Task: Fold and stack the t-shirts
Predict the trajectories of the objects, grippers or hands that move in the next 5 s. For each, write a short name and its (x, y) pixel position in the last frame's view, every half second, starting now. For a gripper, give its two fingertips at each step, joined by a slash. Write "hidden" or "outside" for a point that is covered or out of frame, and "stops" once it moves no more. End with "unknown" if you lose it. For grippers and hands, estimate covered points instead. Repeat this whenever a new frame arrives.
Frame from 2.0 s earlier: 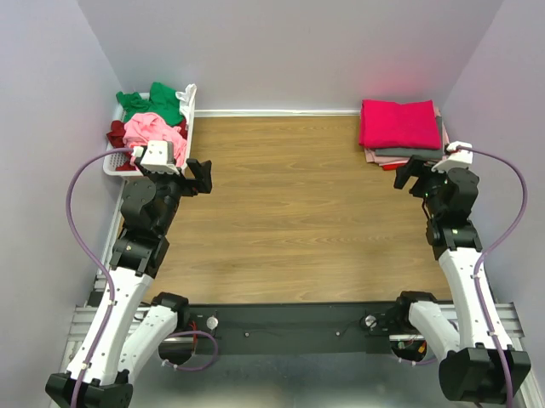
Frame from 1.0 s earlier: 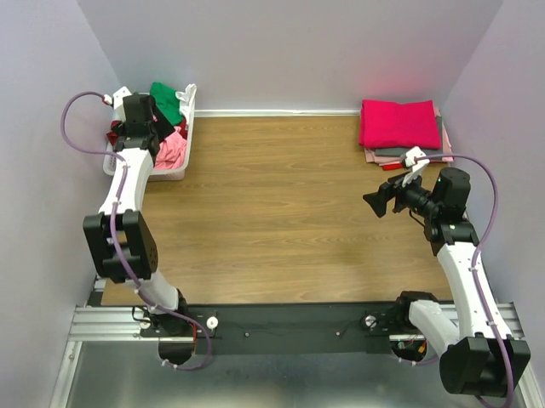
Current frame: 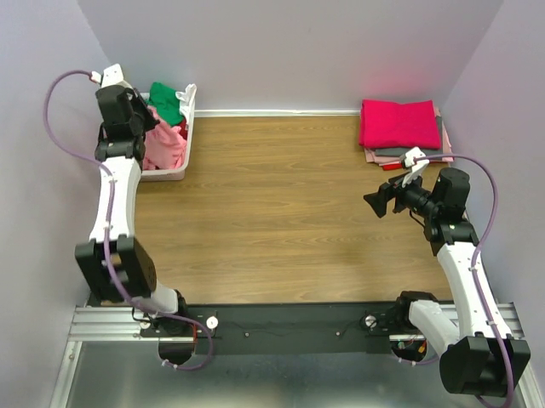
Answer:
light pink t-shirt: (156, 139) (234, 145) (286, 206) (289, 224) (289, 224) (289, 224) (289, 224) (289, 224) (289, 223) (289, 217) (302, 182)
robot's left gripper: (150, 111)/(150, 111) (206, 68)/(206, 68) (268, 155)/(274, 161) (216, 151)/(244, 163) (205, 171)/(234, 181) (211, 171)/(238, 182) (230, 178)/(253, 191) (241, 199)/(260, 201) (255, 206)/(260, 206) (261, 181)/(261, 181) (272, 161)/(272, 161)
robot's right gripper: (366, 195)/(388, 180) (368, 195)/(391, 181) (371, 195)/(394, 181) (364, 205)/(384, 189) (364, 219)/(381, 201) (365, 220)/(380, 203) (343, 215)/(353, 202) (311, 209)/(317, 206) (310, 203)/(310, 203) (324, 173)/(324, 173) (353, 126)/(353, 126)

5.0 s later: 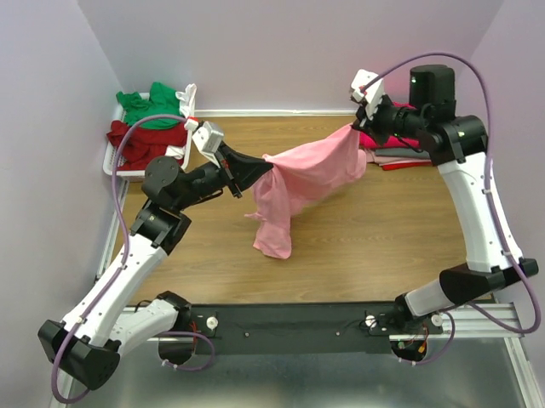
light pink t-shirt: (302, 182) (320, 195) (315, 191) (311, 175) (315, 145) (315, 166) (312, 245) stops
robot's left gripper: (272, 161)/(272, 161) (276, 164)/(276, 164) (271, 161)/(271, 161) (269, 152)/(269, 152) (294, 90)/(294, 90) (270, 183)/(270, 183) (255, 219)/(269, 228) (242, 187)/(266, 198) (239, 192)/(263, 201) (233, 204)/(256, 206) (234, 217)/(255, 216)
robot's right gripper: (353, 125)/(353, 125) (364, 126)/(364, 126) (363, 128)/(363, 128) (369, 123)/(369, 123) (389, 74)/(389, 74) (355, 211)/(355, 211) (353, 247)/(357, 219) (350, 220)/(362, 203) (352, 221)/(363, 205) (346, 198)/(358, 187) (299, 188)/(308, 178)

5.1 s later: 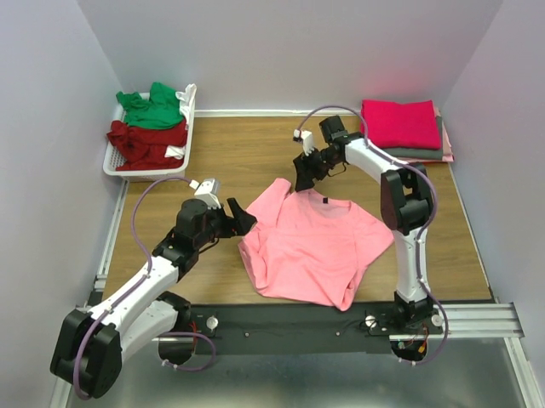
light pink t-shirt: (312, 245) (315, 239) (323, 224) (330, 204) stops
robot's left gripper: (234, 218)/(254, 217) (234, 217)/(254, 216) (233, 216)/(253, 215) (233, 216)/(253, 215) (227, 198)/(251, 201) (212, 169)/(240, 179) (206, 177)/(235, 188) stops
robot's right gripper: (296, 190)/(306, 180) (302, 192)/(302, 192) (319, 175)/(319, 175) (334, 162)/(345, 158) (341, 162)/(356, 150) (341, 216)/(349, 197) (334, 243)/(338, 223) (327, 248)/(332, 234) (319, 256)/(323, 241) (317, 251)/(319, 237) (311, 238)/(313, 222)

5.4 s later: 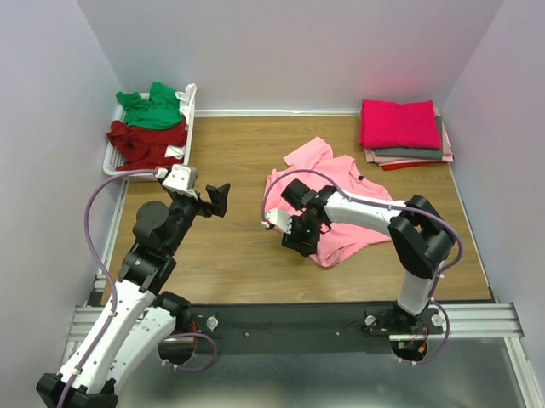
light pink t-shirt: (330, 204) (330, 206) (297, 237) (295, 234) (295, 234) (295, 234) (295, 234) (295, 234) (292, 237) (278, 241) (278, 241)
robot's left gripper: (197, 174)/(227, 182) (196, 174)/(226, 182) (193, 173)/(224, 182) (197, 174)/(227, 182) (200, 175)/(230, 184) (199, 175)/(229, 183) (198, 175)/(228, 183) (193, 174)/(224, 182) (168, 175)/(201, 179) (125, 191)/(159, 185) (129, 190)/(163, 185)
robot's right gripper: (304, 255)/(305, 240) (303, 247)/(303, 247) (273, 245)/(272, 232) (310, 197)/(320, 183) (298, 227)/(305, 216) (298, 228)/(303, 221) (297, 227)/(297, 227) (292, 229)/(292, 229) (242, 235)/(242, 235) (204, 308)/(201, 290) (238, 242)/(240, 220)

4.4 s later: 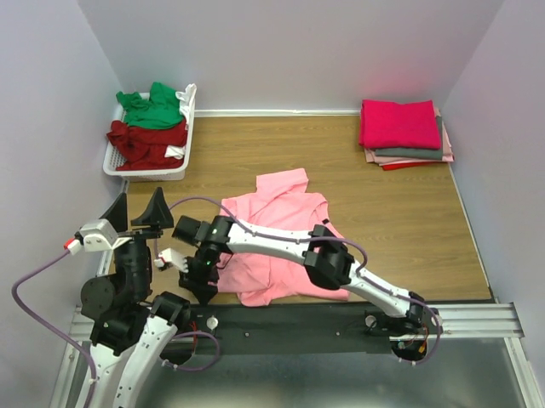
robot's left gripper: (124, 192)/(157, 186) (127, 192)/(160, 185) (188, 175)/(218, 179) (220, 192)/(243, 196) (225, 201)/(244, 204) (233, 195)/(248, 197) (234, 202)/(246, 203) (237, 203)/(244, 204) (242, 199)/(242, 199) (234, 188)/(234, 188) (230, 189)/(230, 189)
robot's right gripper: (203, 304)/(201, 291) (227, 258)/(226, 235) (299, 189)/(310, 175) (317, 201)/(328, 188) (319, 200)/(330, 186) (318, 203)/(328, 189) (320, 202)/(329, 189) (320, 202)/(330, 188) (321, 202)/(331, 189) (304, 178)/(316, 171) (294, 167)/(303, 164)

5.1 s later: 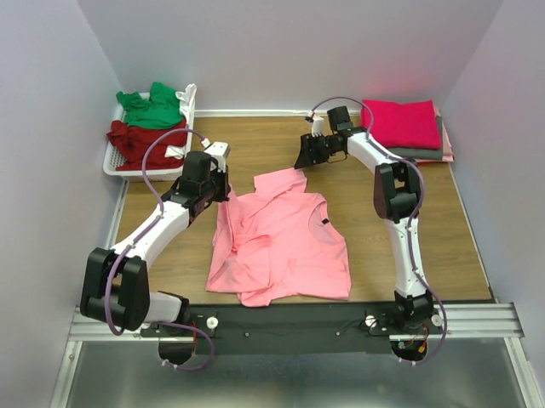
light pink t-shirt: (278, 241) (278, 241) (281, 233) (288, 194) (286, 156) (326, 185) (318, 203) (298, 219) stops
robot's left gripper: (230, 188)/(230, 188) (229, 188)/(229, 188) (226, 183)/(226, 183) (209, 136)/(209, 136) (179, 122)/(179, 122) (150, 137)/(150, 137) (206, 154)/(206, 154) (198, 173)/(198, 173) (199, 160)/(199, 160) stops
robot's right gripper: (294, 168)/(302, 166) (292, 171)/(294, 170) (298, 159)/(298, 159) (331, 103)/(331, 103) (389, 66)/(389, 66) (495, 41)/(495, 41) (364, 94)/(364, 94) (341, 132)/(341, 132) (341, 113)/(341, 113) (344, 133)/(344, 133) (350, 130)/(350, 130)

